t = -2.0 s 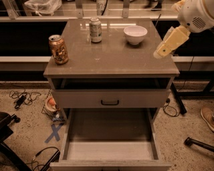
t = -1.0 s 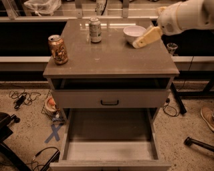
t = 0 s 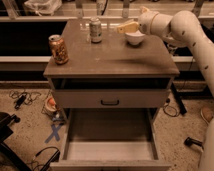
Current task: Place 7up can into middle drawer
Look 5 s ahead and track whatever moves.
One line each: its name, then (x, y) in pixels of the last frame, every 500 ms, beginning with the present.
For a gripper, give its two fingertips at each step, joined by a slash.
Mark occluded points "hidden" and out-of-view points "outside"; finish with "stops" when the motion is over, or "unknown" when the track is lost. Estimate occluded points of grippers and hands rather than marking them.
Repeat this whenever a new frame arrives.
silver-green 7up can: (96, 30) (96, 30) (96, 30) (96, 30) (96, 30) (97, 29) (96, 29) (95, 21) (103, 9) (112, 3) (118, 9)
robot gripper with yellow fingers: (115, 30)/(120, 25) (106, 29)/(111, 25) (97, 29)/(102, 24) (91, 29)/(96, 24) (88, 28)/(93, 23) (91, 26)/(94, 22) (89, 27)/(93, 23) (89, 18)/(93, 14) (96, 7)/(101, 5) (104, 1)/(110, 0) (108, 4)/(114, 1)

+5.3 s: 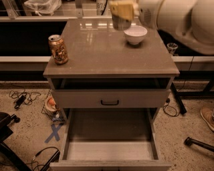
silver-green 7up can: (121, 13) (129, 55) (143, 90) (141, 92) (130, 103) (114, 119) (104, 126) (97, 130) (93, 131) (89, 130) (88, 130)
robot gripper with yellow fingers: (110, 6)/(117, 1) (120, 54)/(128, 44) (136, 89)/(144, 80) (134, 91)/(142, 82) (123, 104)/(130, 93) (109, 122)/(114, 109) (100, 130)/(104, 117) (93, 134)/(97, 121) (88, 135)/(93, 122) (86, 134)/(90, 121) (85, 134)/(89, 122)

